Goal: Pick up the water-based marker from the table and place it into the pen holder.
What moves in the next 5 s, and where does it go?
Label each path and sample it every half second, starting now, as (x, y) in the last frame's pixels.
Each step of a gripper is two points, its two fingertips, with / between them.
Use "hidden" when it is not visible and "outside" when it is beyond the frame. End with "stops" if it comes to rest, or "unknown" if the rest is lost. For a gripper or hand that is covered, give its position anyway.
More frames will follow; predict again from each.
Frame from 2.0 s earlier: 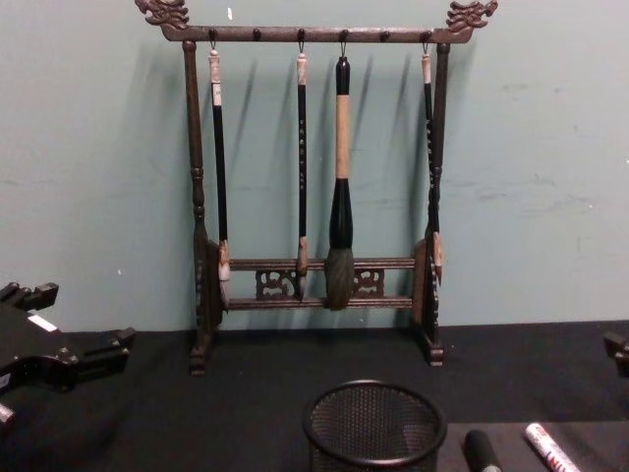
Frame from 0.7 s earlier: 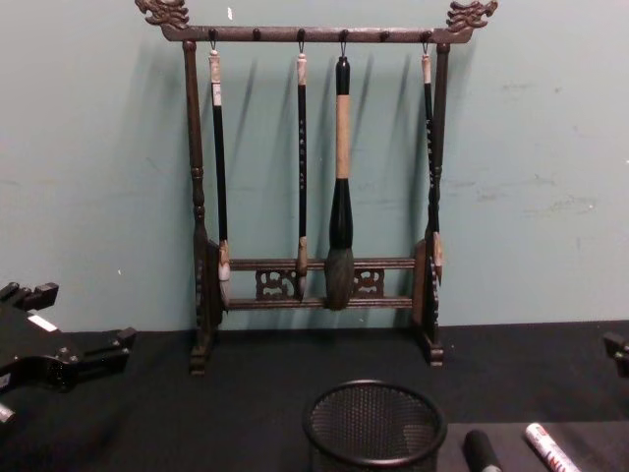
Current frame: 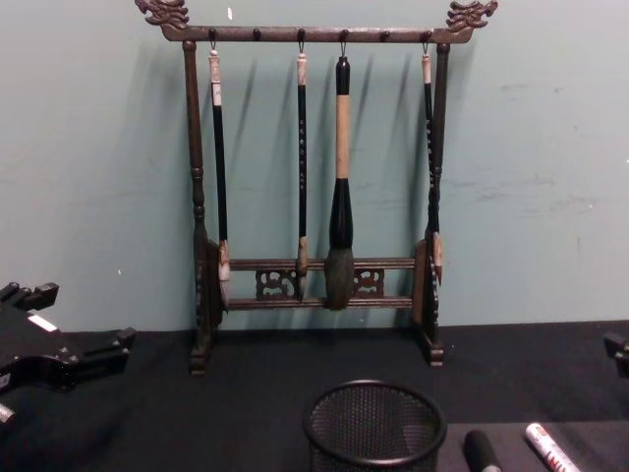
right gripper: (609, 343)/(627, 303) (612, 344)/(627, 305) (590, 367)/(627, 329) (549, 408)/(620, 373) (550, 434)/(613, 402) (552, 461)/(605, 432) (550, 470)/(600, 446) (547, 470)/(597, 450) (545, 470)/(592, 454) (548, 470)/(582, 457) (553, 470)/(573, 460)

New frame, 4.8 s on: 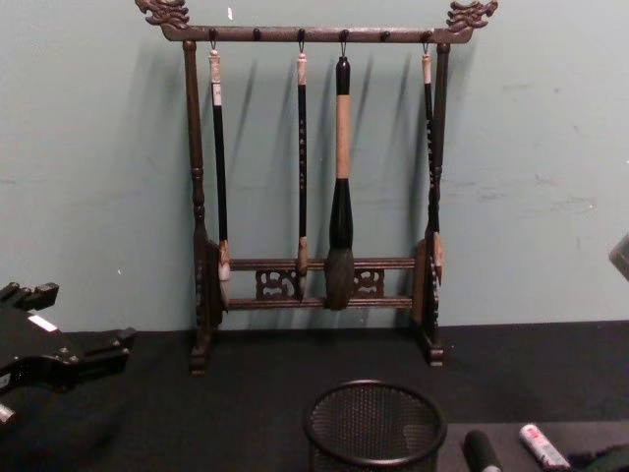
white paint marker: (564, 470) (559, 470) (566, 382) (511, 284) (423, 267) (368, 312) (352, 341) (349, 375) (351, 410) stops
right gripper: (552, 470)/(574, 460) (553, 470)/(571, 459) (550, 373)/(567, 362) (491, 266)/(512, 253) (403, 245)/(425, 231) (346, 289)/(369, 275) (329, 318)/(351, 304) (319, 330)/(350, 313) (326, 314)/(380, 292) (371, 267)/(441, 246) (402, 301)/(478, 279)

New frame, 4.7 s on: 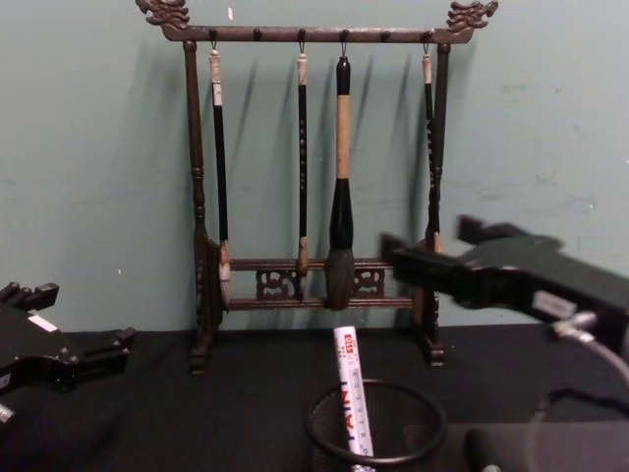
black marker: (492, 470) (492, 470) (492, 470) (492, 470) (492, 470) (492, 470) (492, 470) (491, 464) (474, 394) (434, 356) (393, 319)
right gripper: (388, 248)/(465, 228) (412, 336)/(487, 313) (435, 425)/(508, 397) (445, 463)/(516, 434) (447, 469)/(516, 439) (449, 470)/(510, 444) (451, 464)/(496, 442) (456, 452)/(478, 434) (437, 364)/(459, 350) (396, 316)/(419, 304) (354, 268)/(378, 259)

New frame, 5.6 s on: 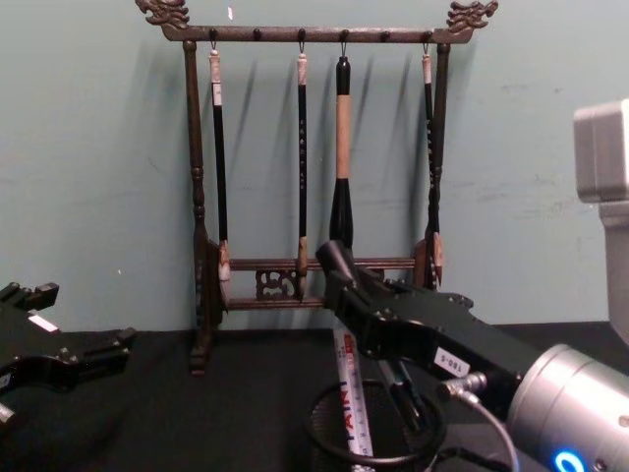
black marker: (374, 337) (370, 343) (367, 378) (363, 433) (358, 444) stops
right gripper: (333, 288)/(359, 276) (329, 291)/(359, 279) (327, 280)/(377, 269) (327, 259)/(405, 251) (465, 224)/(549, 219) (528, 320)/(611, 293) (522, 382)/(601, 341) (522, 377)/(601, 337) stops

